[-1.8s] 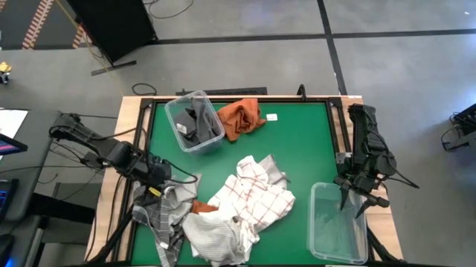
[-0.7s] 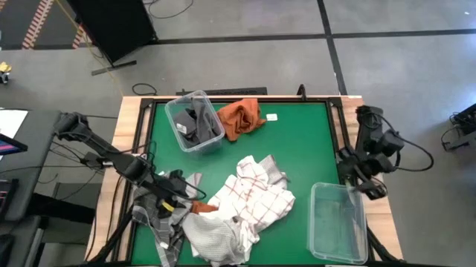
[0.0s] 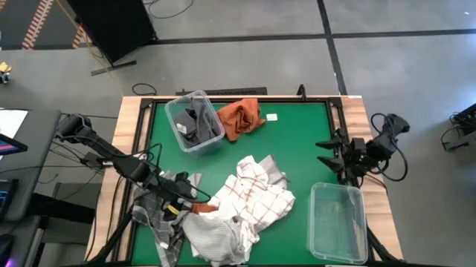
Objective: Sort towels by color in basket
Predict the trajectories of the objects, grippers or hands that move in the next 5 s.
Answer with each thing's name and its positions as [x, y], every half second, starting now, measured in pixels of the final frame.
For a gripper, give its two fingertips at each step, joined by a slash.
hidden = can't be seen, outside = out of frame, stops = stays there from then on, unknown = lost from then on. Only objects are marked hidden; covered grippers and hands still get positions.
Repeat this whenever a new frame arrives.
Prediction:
white towel with red checks: [252, 198] [252, 198] [252, 198] [252, 198] [252, 198] [252, 198] [252, 198] [250, 198] [246, 188] [264, 188] [264, 188]
light gray towel: [266, 180] [266, 180] [266, 180] [266, 180] [266, 180] [266, 180] [266, 180] [266, 180] [266, 174] [279, 187] [274, 189]
robot's right gripper: [317, 157]/[315, 144] [304, 148]/[305, 135] [270, 178]/[269, 164] [263, 203]/[259, 190] [263, 201]/[261, 193] [263, 198]/[259, 181] [262, 219]/[254, 200] [264, 211]/[258, 196] [263, 195]/[262, 193] [287, 185]/[286, 182] [315, 178]/[314, 175]

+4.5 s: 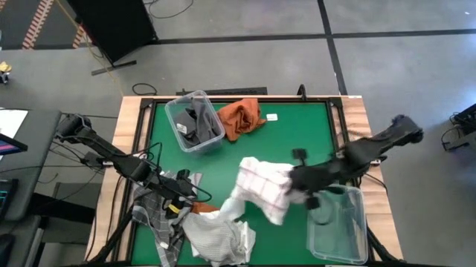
white towel with red checks: [264, 188] [264, 188] [264, 188] [273, 186] [294, 182] [307, 183] [311, 188] [316, 192] [320, 195] stops
light gray towel: [279, 187] [274, 189] [269, 192] [266, 194] stops
robot's left gripper: [197, 197]/[194, 207] [197, 196]/[195, 205] [197, 196]/[195, 205] [197, 196]/[195, 205] [197, 196]/[195, 205] [198, 194]/[196, 203] [199, 192]/[197, 201] [213, 182]/[211, 192] [215, 176]/[213, 186] stops
robot's right gripper: [287, 185]/[286, 182] [315, 178]/[314, 175] [281, 184]/[279, 173] [274, 179]/[274, 178] [315, 175]/[315, 174] [346, 182]/[346, 181] [342, 216]/[342, 215] [331, 226]/[331, 226] [335, 235]/[336, 229] [339, 238]/[341, 225] [327, 218]/[326, 206]

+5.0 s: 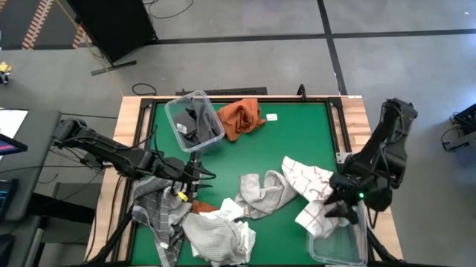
white towel with red checks: [321, 196] [321, 196] [321, 196] [322, 196] [324, 196] [325, 196] [325, 199] [324, 208] [327, 218] [329, 221] [328, 222]
robot's right gripper: [325, 216]/[324, 204] [304, 192]/[305, 180] [293, 194]/[295, 183] [297, 192]/[299, 181] [307, 182]/[309, 172] [311, 173]/[311, 173] [304, 169]/[304, 169] [327, 197]/[327, 197] [337, 229]/[337, 229] [327, 235]/[328, 235] [326, 236]/[326, 234]

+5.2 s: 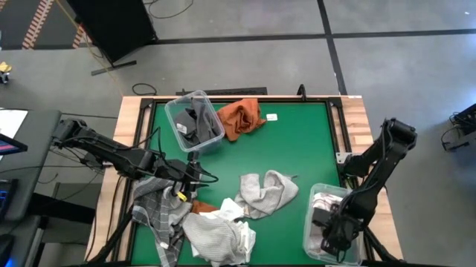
light gray towel: [266, 194] [266, 194] [266, 194] [265, 194] [261, 194] [257, 194] [254, 192] [271, 209] [308, 215] [332, 216] [330, 218]
robot's left gripper: [211, 176]/[209, 185] [211, 176]/[209, 185] [211, 176]/[209, 185] [211, 176]/[209, 185] [210, 176]/[209, 185] [211, 176]/[209, 185] [211, 176]/[209, 185] [210, 175]/[208, 185] [211, 172]/[210, 181] [211, 167]/[211, 177] [214, 164]/[214, 174]
robot's right gripper: [326, 241]/[327, 236] [323, 235]/[325, 226] [291, 203]/[291, 192] [271, 203]/[271, 187] [271, 206]/[271, 192] [268, 196]/[268, 195] [266, 192]/[266, 191] [286, 197]/[286, 196] [336, 218]/[335, 217] [342, 208]/[342, 207] [329, 221]/[329, 220]

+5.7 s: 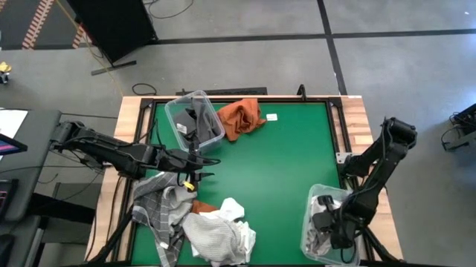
light gray waffle towel: [214, 239] [214, 239] [214, 239] [214, 239] [214, 239] [214, 239] [214, 239] [213, 239] [215, 231] [218, 218] [251, 210]
robot's left gripper: [215, 164]/[214, 174] [215, 165]/[214, 174] [214, 166]/[213, 175] [212, 178]/[210, 187] [207, 190]/[204, 199] [201, 203]/[196, 213] [198, 210]/[193, 219] stops
robot's right gripper: [320, 228]/[320, 226] [323, 227]/[322, 218] [330, 224]/[329, 212] [314, 224]/[311, 212] [274, 230]/[269, 216] [243, 234]/[238, 222] [227, 240]/[221, 225] [220, 236]/[213, 219] [213, 231]/[211, 226] [215, 215]/[215, 213] [258, 199]/[258, 197]

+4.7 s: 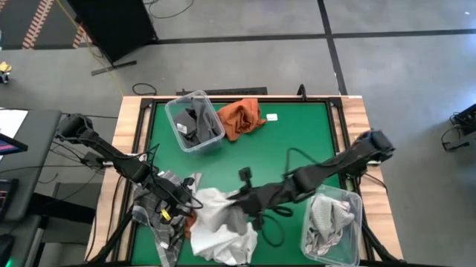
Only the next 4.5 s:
light gray waffle towel: [220, 211] [279, 210] [309, 209] [323, 216] [325, 220] [323, 223] stops
robot's left gripper: [198, 209]/[193, 218] [198, 209]/[193, 218] [199, 208]/[194, 217] [199, 206]/[194, 215] [201, 204]/[196, 213] [202, 204]/[197, 214] [201, 214]/[194, 223] [201, 216]/[194, 225] [197, 218]/[191, 227] [196, 222]/[191, 230]
robot's right gripper: [228, 202]/[228, 201] [286, 197]/[286, 195] [325, 199]/[325, 197] [332, 220]/[333, 219] [322, 225]/[323, 223] [320, 229]/[321, 226] [321, 222]/[326, 210] [302, 210]/[305, 196] [260, 227]/[258, 210] [237, 242]/[231, 227]

